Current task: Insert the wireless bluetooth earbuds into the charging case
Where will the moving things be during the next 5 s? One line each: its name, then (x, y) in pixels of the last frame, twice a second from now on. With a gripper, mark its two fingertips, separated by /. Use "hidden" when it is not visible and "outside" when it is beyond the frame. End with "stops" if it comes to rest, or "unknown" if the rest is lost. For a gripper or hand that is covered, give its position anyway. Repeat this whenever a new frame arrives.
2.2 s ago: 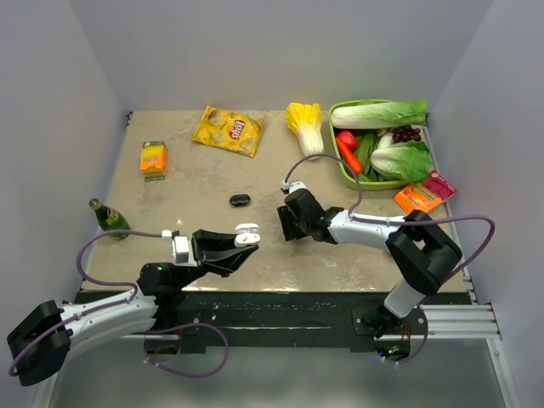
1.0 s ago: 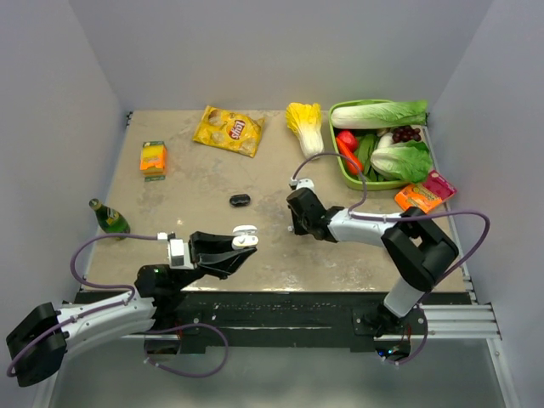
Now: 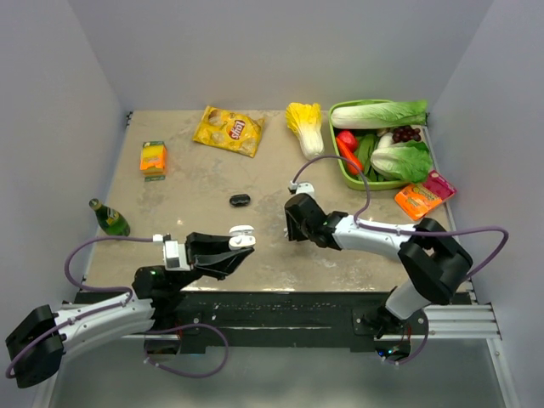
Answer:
robot's right gripper: (290, 230)/(300, 228) (294, 231)/(299, 230) (289, 227)/(295, 225) (278, 214)/(295, 210) (278, 230)/(294, 226) (274, 230)/(288, 225) (276, 230)/(288, 226) (277, 230)/(289, 226) (277, 233)/(290, 229) (279, 233)/(286, 230) (281, 232)/(285, 231)

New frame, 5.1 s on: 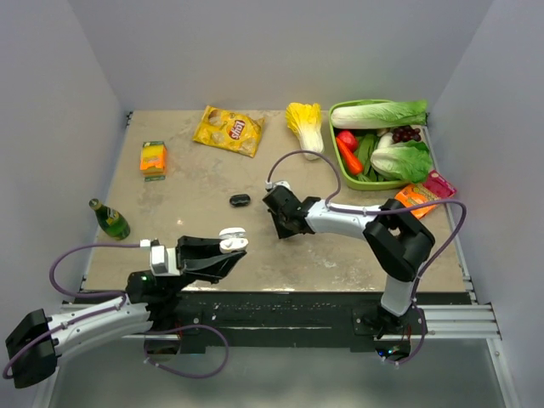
white charging case: (233, 240) (240, 233) (261, 219) (272, 210) (281, 201) (284, 193) stops
robot's left gripper: (243, 240)/(245, 250) (250, 234)/(252, 243) (268, 219)/(272, 228) (278, 209)/(283, 218) (286, 201)/(291, 210) (289, 192)/(294, 201) (295, 194)/(299, 203) stops
robot's right gripper: (282, 233)/(286, 232) (284, 198)/(288, 197) (297, 183)/(301, 180) (289, 194)/(292, 190) (293, 193)/(296, 189) (301, 187)/(303, 182) (300, 185)/(303, 181) (297, 189)/(300, 184) stops

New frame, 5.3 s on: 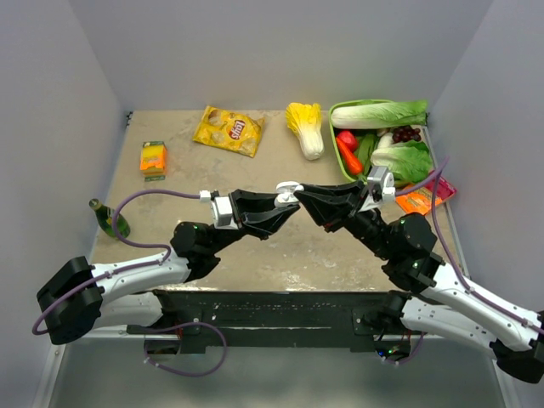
white charging case: (287, 193) (288, 194) (289, 195) (289, 195) (291, 194) (292, 191) (289, 186) (285, 185) (273, 196) (252, 216) (243, 224)
robot's left gripper: (294, 194)/(298, 204) (295, 195)/(299, 204) (295, 195)/(299, 204) (296, 195)/(300, 205) (297, 195)/(301, 204) (298, 192)/(302, 201) (294, 185)/(298, 194) (291, 184)/(296, 193) (278, 194)/(283, 203) (258, 219)/(262, 227) (251, 225)/(255, 233)
robot's right gripper: (295, 190)/(298, 186) (297, 191)/(300, 187) (299, 193)/(302, 189) (299, 194)/(302, 190) (300, 194)/(303, 190) (301, 194)/(304, 190) (299, 194)/(303, 189) (298, 189)/(302, 185) (302, 186)/(307, 183) (293, 231)/(297, 229) (297, 240)/(301, 238)

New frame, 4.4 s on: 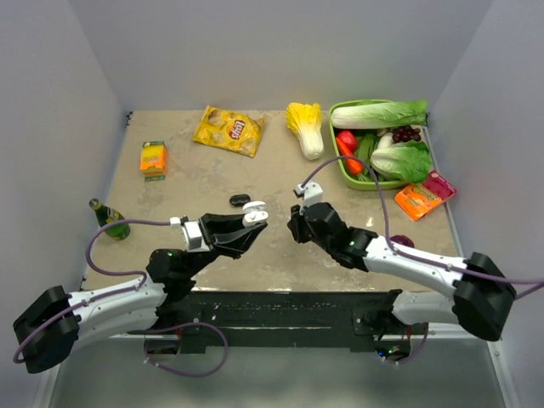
white charging case: (255, 213) (243, 223) (243, 225) (241, 226) (240, 226) (240, 226) (238, 226) (236, 225) (240, 226) (244, 227) (249, 228)
robot's left gripper: (262, 213)/(266, 222) (251, 224)/(255, 232) (251, 226)/(255, 234) (248, 226)/(252, 235) (248, 226)/(251, 235) (248, 226)/(251, 235) (247, 226)/(250, 234) (245, 226)/(249, 234) (244, 226)/(248, 234) (246, 225)/(249, 234) (254, 229)/(257, 238)
robot's right gripper: (290, 223)/(294, 221) (297, 239)/(301, 237) (296, 240)/(301, 238) (293, 237)/(307, 232) (296, 239)/(296, 239) (293, 244)/(293, 244) (299, 237)/(299, 237) (301, 231)/(301, 231) (297, 222)/(297, 222) (286, 191)/(296, 188) (265, 206)/(275, 202)

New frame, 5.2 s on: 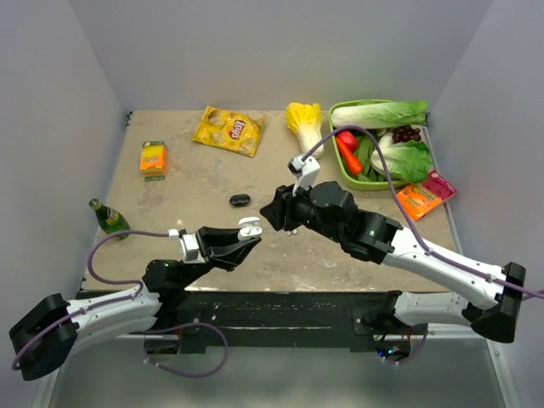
white charging case: (250, 228) (249, 232) (242, 238) (247, 252) (253, 252) (255, 252) (257, 252) stops
robot's left gripper: (256, 229)/(260, 237) (258, 228)/(262, 236) (251, 239)/(253, 248) (261, 254)/(261, 263) (261, 254)/(261, 264) (264, 256)/(264, 265) (265, 256)/(264, 265) (265, 255)/(264, 265) (266, 251)/(266, 267) stops
robot's right gripper: (261, 209)/(271, 204) (265, 211)/(279, 205) (279, 222)/(293, 204) (276, 251)/(284, 220) (270, 257)/(277, 228) (263, 249)/(269, 229) (260, 246)/(263, 237) (260, 245)/(261, 242) stops

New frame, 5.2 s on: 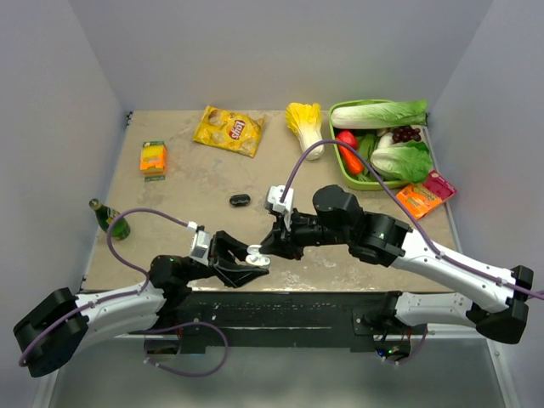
white charging case: (258, 257) (256, 253) (251, 248) (243, 244) (229, 242) (224, 241) stops
robot's left gripper: (269, 254)/(268, 269) (270, 259)/(270, 268) (269, 254)/(269, 263) (245, 240)/(247, 250) (238, 238)/(240, 248) stops
robot's right gripper: (260, 249)/(261, 246) (261, 248)/(262, 245) (258, 244)/(269, 222) (288, 223)/(305, 216) (299, 236)/(301, 236) (299, 234)/(299, 234) (295, 228)/(296, 228) (291, 222)/(303, 220) (284, 222)/(295, 220) (285, 226)/(295, 224) (283, 229)/(289, 227)

